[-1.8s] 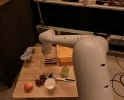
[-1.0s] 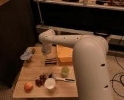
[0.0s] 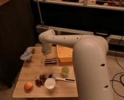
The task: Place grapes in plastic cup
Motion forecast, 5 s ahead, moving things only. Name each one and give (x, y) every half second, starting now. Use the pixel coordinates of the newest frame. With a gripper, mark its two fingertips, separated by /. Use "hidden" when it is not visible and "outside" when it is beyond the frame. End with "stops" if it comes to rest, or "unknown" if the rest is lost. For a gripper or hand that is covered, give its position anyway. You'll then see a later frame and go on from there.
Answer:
robot's right gripper: (42, 62)/(48, 53) (42, 62)/(48, 53) (42, 63)/(48, 53) (39, 70)/(44, 58) (41, 74)/(44, 63) (40, 80)/(42, 68) (39, 84)/(40, 71) (39, 84)/(40, 70) (39, 81)/(40, 73) (38, 77)/(38, 76) (37, 75)/(37, 74)

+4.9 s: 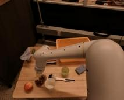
bunch of dark red grapes: (41, 81) (41, 81) (41, 81) (41, 81) (41, 81) (40, 82) (40, 84) (39, 82) (39, 78) (38, 70) (40, 62)
robot's right gripper: (37, 75)/(37, 75) (34, 72)/(34, 71) (33, 75)/(34, 68) (39, 74)/(42, 64) (41, 78)/(43, 68) (40, 84)/(42, 74) (39, 85)/(39, 79) (37, 82)/(38, 82) (36, 77)/(36, 76) (33, 69)/(33, 68) (34, 59)/(34, 58)

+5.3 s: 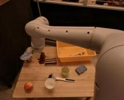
bunch of dark red grapes: (42, 58) (51, 54) (58, 55) (61, 57) (65, 59) (67, 61) (67, 62) (68, 63) (68, 64) (68, 64) (67, 65)
robot's right gripper: (37, 56)/(37, 55) (47, 52)/(47, 51) (54, 52)/(55, 51) (58, 53)/(58, 52) (63, 56)/(63, 55) (64, 57)/(64, 56) (64, 57)/(64, 56) (65, 59)/(65, 58) (65, 60)/(66, 59) (65, 60)/(65, 60) (65, 61)/(65, 60)

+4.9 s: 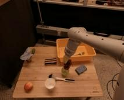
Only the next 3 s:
bunch of dark red grapes: (67, 65) (67, 66) (66, 67) (66, 68) stops
robot's right gripper: (65, 61)/(65, 60) (64, 62)/(64, 61) (63, 63)/(64, 63) (63, 64)/(64, 63) (63, 64)/(63, 64) (63, 65)/(63, 64) (61, 67)/(64, 62)

